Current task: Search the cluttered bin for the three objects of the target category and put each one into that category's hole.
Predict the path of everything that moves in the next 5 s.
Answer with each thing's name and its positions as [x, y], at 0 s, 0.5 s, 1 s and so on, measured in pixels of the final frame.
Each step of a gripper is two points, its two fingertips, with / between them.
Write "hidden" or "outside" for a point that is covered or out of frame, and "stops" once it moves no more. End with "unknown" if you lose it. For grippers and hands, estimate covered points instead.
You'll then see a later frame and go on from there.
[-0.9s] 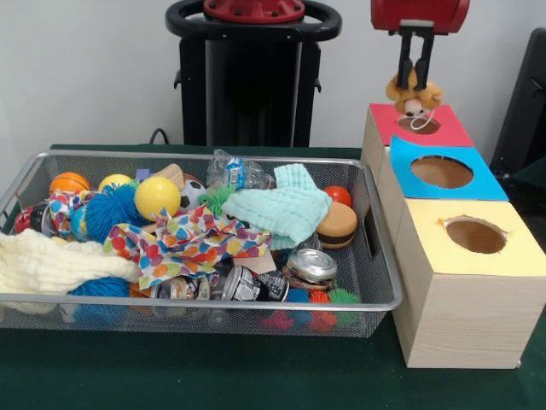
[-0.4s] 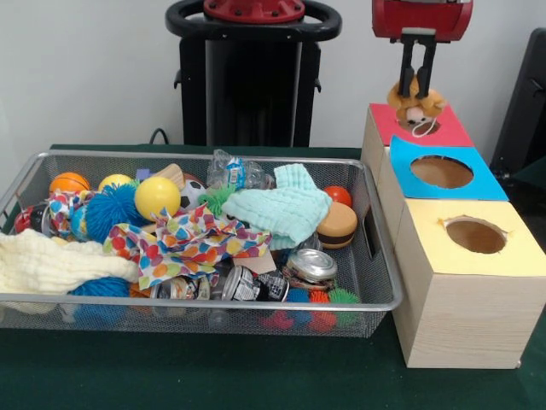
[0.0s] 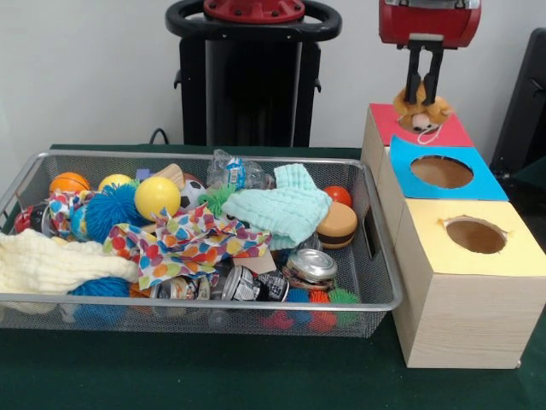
small tan plush animal: [422, 108] [441, 105] [454, 97] [450, 90] [431, 91] [422, 92] [427, 96] [426, 103] [418, 107] [413, 110] [412, 113]
gripper: [413, 101]/[413, 101] [432, 100]/[432, 100] [447, 89]/[447, 89] [445, 83]/[445, 83] [416, 84]/[416, 84] [409, 85]/[409, 85] [420, 89]/[420, 89] [416, 98]/[416, 98] [406, 102]/[406, 102] [403, 104]/[403, 104] [400, 108]/[400, 108]

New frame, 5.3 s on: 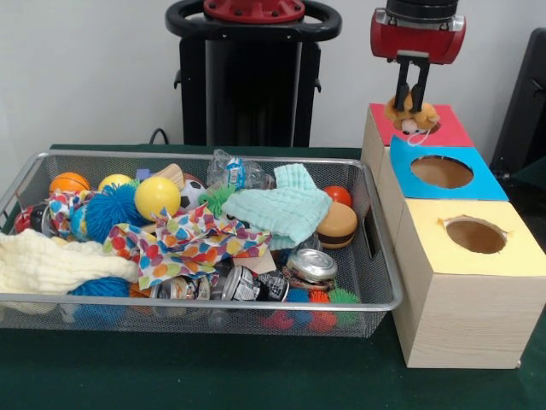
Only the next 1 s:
small tan plush animal: [411, 114] [403, 117] [390, 127]
gripper: [400, 108]/[400, 108] [390, 113]/[390, 113] [378, 122]/[378, 122]

